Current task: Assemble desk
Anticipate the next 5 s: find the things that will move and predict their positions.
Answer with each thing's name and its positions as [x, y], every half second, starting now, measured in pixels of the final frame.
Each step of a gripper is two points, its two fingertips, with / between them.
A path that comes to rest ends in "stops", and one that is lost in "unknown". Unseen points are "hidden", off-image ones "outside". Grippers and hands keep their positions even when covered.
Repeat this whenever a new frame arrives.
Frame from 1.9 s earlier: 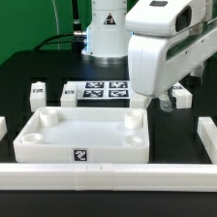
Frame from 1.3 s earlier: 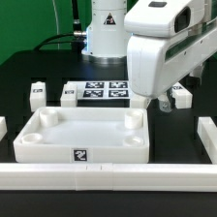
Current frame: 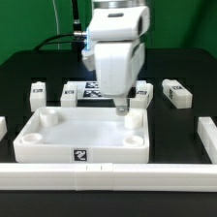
white square tabletop: [85, 135] [85, 135] [84, 135] [84, 135] [84, 136] [87, 136] [104, 139] [118, 140] [132, 141] [142, 142] [142, 142]
gripper: [121, 112]/[127, 99] [114, 114]/[120, 101] [112, 121]/[114, 108] [109, 128]/[112, 113] [110, 121]/[110, 120] [110, 121]/[110, 120] [124, 123]/[124, 122] [150, 128]/[150, 127] [159, 129]/[159, 127] [158, 130]/[157, 124] [155, 113]/[159, 99]

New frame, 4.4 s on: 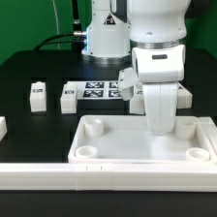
gripper: [158, 129]/[158, 127] [157, 119]/[158, 106] [166, 99]/[178, 88] [169, 99]/[182, 88] [162, 93]/[191, 86] [163, 93]/[197, 88] [176, 90]/[208, 88] [170, 88]/[201, 86] [168, 88]/[198, 86] [167, 95]/[197, 92] [168, 103]/[197, 100]

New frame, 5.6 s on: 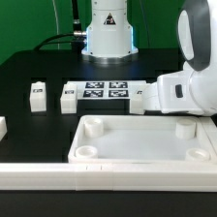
white table leg: hidden hidden [179, 71] [183, 72] [189, 73] [197, 73] [192, 74] [191, 78] [201, 96] [203, 100] [203, 110]
gripper: [177, 103]/[189, 102] [176, 100]/[190, 99] [176, 76]/[191, 74] [180, 72]/[195, 70] [187, 62]/[204, 60] [191, 48]/[210, 45] [187, 47]/[206, 44] [183, 46]/[203, 44] [194, 61]/[215, 58] [195, 68]/[215, 65] [195, 76]/[215, 73]

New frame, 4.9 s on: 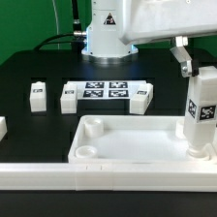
white table leg: [203, 109] [205, 114] [203, 116] [199, 117] [199, 117] [199, 117] [199, 117] [199, 117] [201, 117] stops
gripper: [195, 74]/[215, 72] [198, 79]/outside [201, 86]/outside [192, 88]/outside [180, 88]/outside [171, 77]/outside [178, 87]/outside [179, 96]/outside [191, 95]/[211, 90] [190, 95]/[212, 92] [190, 93]/[212, 95]

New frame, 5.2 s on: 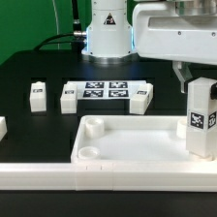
gripper: [193, 93]/[213, 97] [195, 93]/[211, 98] [180, 92]/outside [180, 97]/outside [185, 98]/outside [195, 97]/outside [196, 97]/[215, 93] [194, 97]/outside [193, 96]/[212, 99] [196, 96]/[212, 100] [181, 95]/outside

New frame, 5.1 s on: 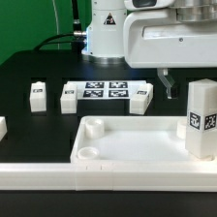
gripper: [180, 96]/outside [183, 96]/outside [190, 98]/outside [197, 97]/outside [192, 97]/[215, 96] [193, 96]/[213, 99] [199, 94]/[215, 100] [197, 93]/outside [184, 95]/outside [181, 98]/outside [183, 100]/outside

